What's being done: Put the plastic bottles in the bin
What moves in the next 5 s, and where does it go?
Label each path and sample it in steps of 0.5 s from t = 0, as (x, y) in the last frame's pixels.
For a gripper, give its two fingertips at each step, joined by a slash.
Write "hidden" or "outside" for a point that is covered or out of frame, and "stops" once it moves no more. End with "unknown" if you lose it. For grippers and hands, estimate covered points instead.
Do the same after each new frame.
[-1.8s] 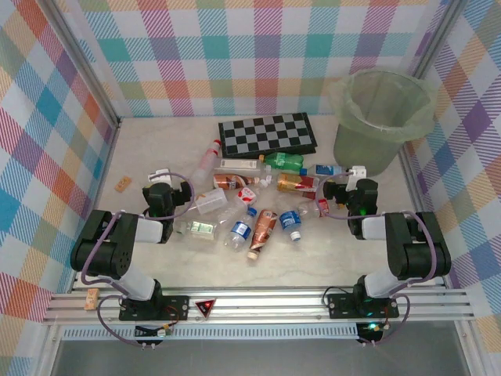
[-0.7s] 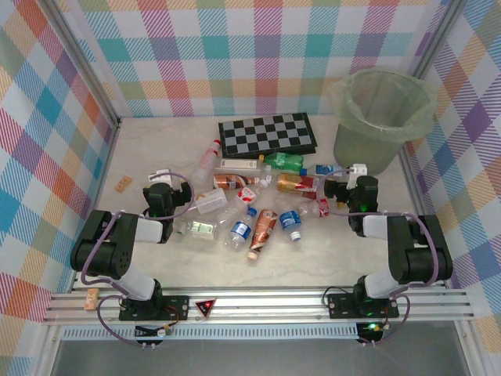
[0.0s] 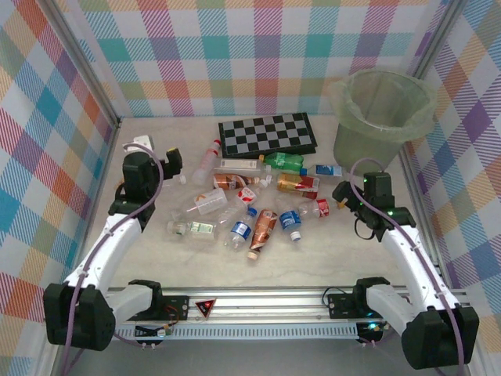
clear bottle with red label and yellow cap: (319, 208) (319, 208) (318, 208) (323, 205) (336, 178) (359, 109) (388, 88) (386, 99) (379, 106) hidden hidden
robot's left gripper: (142, 158)/(172, 151) (152, 184)/(177, 170) (158, 195)/(181, 179) (160, 195)/(182, 179) (165, 197)/(186, 180) (167, 198)/(187, 180) (165, 197)/(184, 178) (162, 202)/(182, 182) (161, 203)/(181, 184) (157, 205)/(177, 185) (157, 211)/(170, 187)
robot's right gripper: (340, 191)/(363, 208) (309, 200)/(327, 220) (304, 202)/(320, 221) (313, 204)/(322, 215) (326, 185)/(339, 193) (347, 120)/(361, 124) (381, 88)/(394, 94) (373, 110)/(385, 113) (367, 128)/(382, 131) (364, 125)/(389, 130) (382, 97)/(412, 105)

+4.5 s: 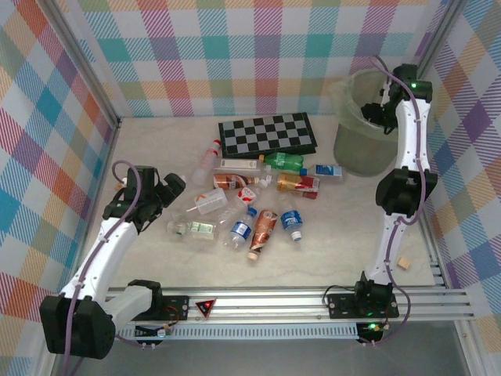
clear bottle with white cap: (166, 181) (166, 181) (166, 181) (166, 181) (165, 182) (166, 166) (204, 155) (242, 161) (248, 161) (251, 158) (309, 123)
robot's left gripper: (158, 205)/(177, 185) (157, 211)/(170, 187) (156, 203)/(164, 179) (160, 196)/(167, 173) (160, 195)/(165, 180) (162, 176)/(169, 163) (202, 160)/(215, 154) (242, 167)/(251, 167) (254, 166)/(262, 167) (253, 164)/(263, 165) (238, 159)/(255, 161)
robot's right gripper: (364, 125)/(389, 131) (381, 98)/(411, 105) (369, 99)/(396, 108) (344, 128)/(365, 136) (335, 146)/(353, 155) (318, 151)/(335, 158) (273, 150)/(289, 157) (254, 142)/(268, 148) (244, 145)/(255, 151) (247, 143)/(254, 146) (288, 112)/(297, 115)

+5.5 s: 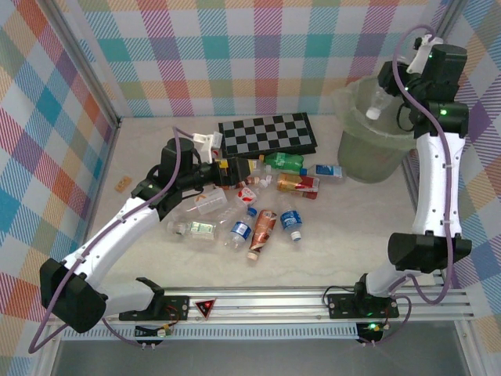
clear bottle with white cap: (386, 89) (395, 101) (390, 106) (383, 112) (376, 118) hidden hidden hidden hidden hidden hidden
clear bottle with pale green label: (196, 230) (196, 230) (196, 230) (196, 230) (196, 230) (196, 230) (196, 230) (196, 230) (196, 230) (195, 228) (194, 210)
robot's left gripper: (233, 166)/(252, 166) (228, 174)/(248, 172) (223, 180)/(245, 176) (216, 187)/(239, 182) (202, 199)/(228, 192) (189, 219)/(213, 204) (192, 232)/(212, 211) (197, 243)/(212, 220) (200, 244)/(211, 224) (201, 241)/(209, 225) (195, 219)/(207, 206)
robot's right gripper: (385, 69)/(398, 72) (395, 82)/(408, 83) (387, 85)/(400, 85) (371, 100)/(383, 100) (367, 115)/(382, 120) (368, 110)/(393, 119) (379, 93)/(407, 104) (329, 111)/(354, 117) (315, 140)/(336, 147) (305, 144)/(324, 152) (299, 140)/(312, 151)

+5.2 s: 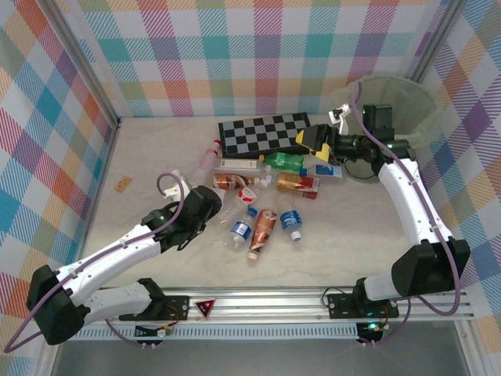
clear bottle with pale green label: (193, 199) (247, 177) (283, 165) (283, 164) (287, 157) (355, 110) (387, 96) (388, 106) (384, 112) hidden hidden
robot's left gripper: (199, 208)/(212, 198) (256, 179)/(268, 176) (280, 183)/(289, 181) (281, 182)/(290, 181) (274, 182)/(290, 179) (264, 180)/(281, 177) (255, 182)/(273, 178) (255, 184)/(273, 180) (250, 190)/(270, 186) (236, 201)/(260, 199) (225, 208)/(251, 206)
robot's right gripper: (297, 141)/(309, 151) (283, 142)/(292, 152) (273, 142)/(282, 150) (275, 144)/(279, 148) (279, 134)/(284, 137) (355, 85)/(363, 90) (395, 69)/(404, 74) (392, 81)/(403, 84) (384, 94)/(394, 97) (373, 107)/(382, 110) (365, 110)/(385, 119)

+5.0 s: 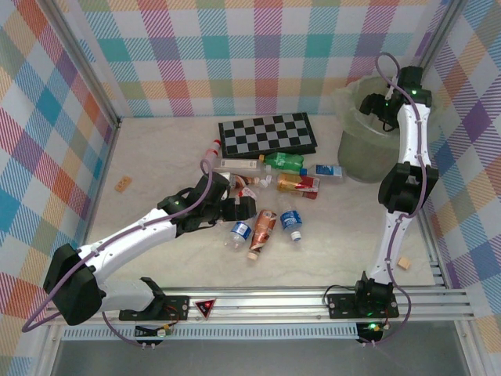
clear bottle with white label: (200, 195) (200, 195) (200, 195) (200, 195) (200, 195) (200, 195) (197, 190) (211, 173) (247, 165) (254, 166) (256, 164)
robot's left gripper: (225, 208)/(251, 206) (213, 206)/(239, 198) (202, 211)/(217, 189) (207, 212)/(216, 188) (209, 210)/(218, 188) (211, 208)/(220, 190) (206, 207)/(214, 193) (205, 188)/(217, 179) (242, 188)/(252, 188) (248, 188)/(258, 190) (249, 187)/(258, 188)
robot's right gripper: (365, 110)/(385, 119) (375, 94)/(400, 105) (372, 83)/(396, 96) (336, 93)/(357, 102) (328, 117)/(346, 125) (326, 125)/(344, 134) (324, 135)/(340, 144) (293, 151)/(307, 153) (250, 152)/(263, 158) (247, 148)/(258, 154) (248, 149)/(256, 153)

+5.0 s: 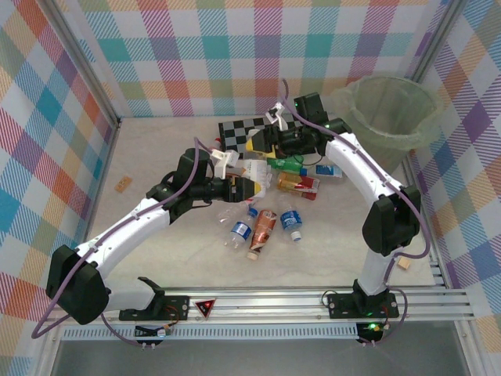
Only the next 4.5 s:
clear bottle with white label: (256, 164) (286, 128) (377, 85) (394, 92) (391, 104) (383, 111) (377, 121) hidden hidden hidden
robot's left gripper: (249, 187)/(258, 188) (241, 182)/(259, 186) (233, 185)/(254, 187) (233, 187)/(253, 188) (231, 189)/(252, 190) (221, 200)/(246, 199) (218, 203)/(244, 204) (217, 203)/(243, 204) (218, 204)/(244, 206) (218, 207)/(244, 214)
robot's right gripper: (248, 149)/(256, 153) (282, 111)/(292, 114) (379, 65)/(395, 71) (396, 77)/(415, 81) (391, 85)/(409, 89) (381, 94)/(397, 99) (372, 107)/(389, 113) (371, 105)/(396, 114) (388, 84)/(417, 95) (341, 119)/(362, 130)

